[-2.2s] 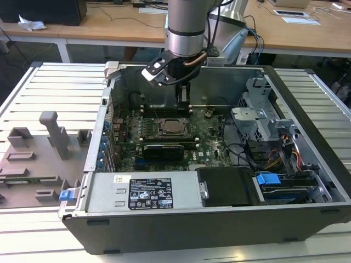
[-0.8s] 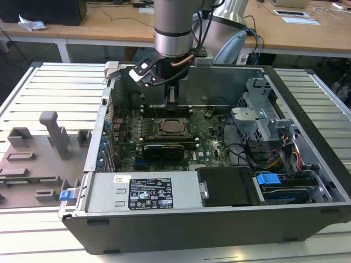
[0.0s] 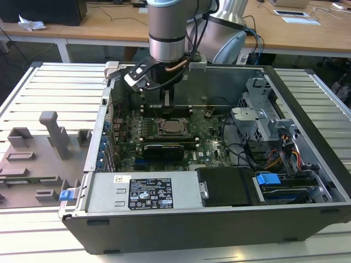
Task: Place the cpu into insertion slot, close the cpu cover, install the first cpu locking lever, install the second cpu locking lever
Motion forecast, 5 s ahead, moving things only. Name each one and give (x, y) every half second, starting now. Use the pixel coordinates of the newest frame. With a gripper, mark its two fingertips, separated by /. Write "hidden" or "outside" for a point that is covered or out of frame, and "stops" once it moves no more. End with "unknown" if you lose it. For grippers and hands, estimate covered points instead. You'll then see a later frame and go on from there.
gripper: (167, 118)/(167, 118) (165, 122)/(165, 122) (163, 124)/(163, 124) (162, 126)/(162, 126) (161, 125)/(161, 125) (161, 121)/(161, 121) (168, 123)/(168, 123) (172, 123)/(172, 123) (172, 119)/(172, 119) (172, 115)/(172, 115) (173, 113)/(173, 113)

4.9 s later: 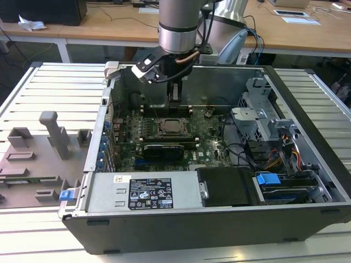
gripper: (173, 114)/(173, 113) (173, 111)/(173, 111) (173, 107)/(173, 107) stops

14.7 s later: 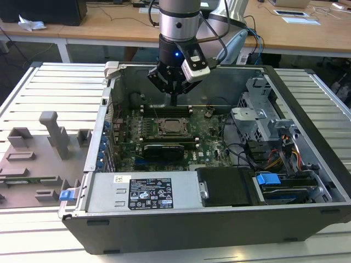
gripper: (174, 105)/(173, 105) (174, 105)/(173, 105) (173, 105)/(173, 105) (173, 105)/(173, 105) (173, 105)/(173, 105) (172, 105)/(172, 105) (168, 105)/(168, 105) (162, 105)/(162, 105) (158, 105)/(157, 105) (152, 105)/(152, 105) (149, 105)/(148, 105)

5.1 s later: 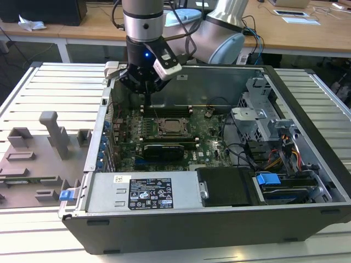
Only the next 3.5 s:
metal CPU locking lever: (154, 110) (154, 110) (154, 110) (155, 110) (158, 111) (162, 112) (165, 113) (169, 114)
gripper: (148, 105)/(148, 105) (147, 105)/(147, 105) (147, 105)/(147, 105) (149, 104)/(149, 104) (152, 104)/(152, 104) (157, 104)/(157, 104) (163, 105)/(163, 105) (163, 106)/(163, 106)

